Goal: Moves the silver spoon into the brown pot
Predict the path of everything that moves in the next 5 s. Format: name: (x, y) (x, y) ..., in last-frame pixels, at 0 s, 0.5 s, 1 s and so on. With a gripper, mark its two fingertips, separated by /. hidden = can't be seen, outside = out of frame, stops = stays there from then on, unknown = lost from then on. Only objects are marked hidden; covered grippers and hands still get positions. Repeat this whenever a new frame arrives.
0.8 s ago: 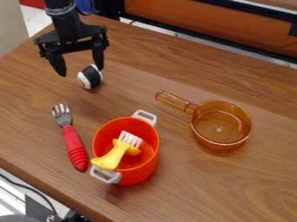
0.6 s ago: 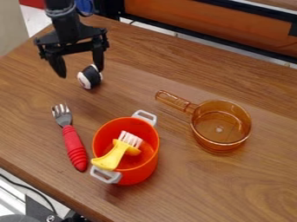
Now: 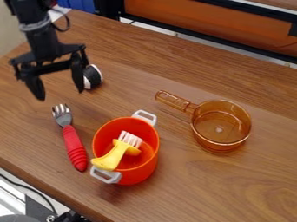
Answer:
silver fork with red handle: (71, 138) (71, 138) (71, 138) (69, 138) (70, 134) (57, 96) (73, 73) (135, 74) (197, 74) (222, 110) (230, 124)
black robot gripper: (42, 100)/(81, 92) (47, 126)/(85, 113) (48, 140)/(86, 126) (55, 140)/(78, 131) (59, 133)/(76, 127) (47, 98)/(64, 93) (63, 76)/(80, 72) (121, 75)/(138, 69) (180, 73)/(196, 67) (207, 104)/(223, 100) (211, 117)/(234, 114)

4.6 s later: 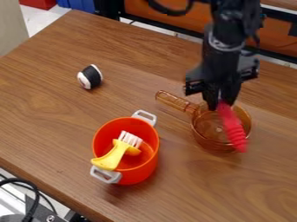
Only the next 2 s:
silver fork with red handle: (227, 118) (230, 125) (233, 132) (236, 138) (236, 138)
black robot gripper: (212, 110)/(229, 106) (211, 119)/(235, 115) (209, 127)/(241, 125) (206, 130)/(244, 127) (191, 110)/(232, 104)

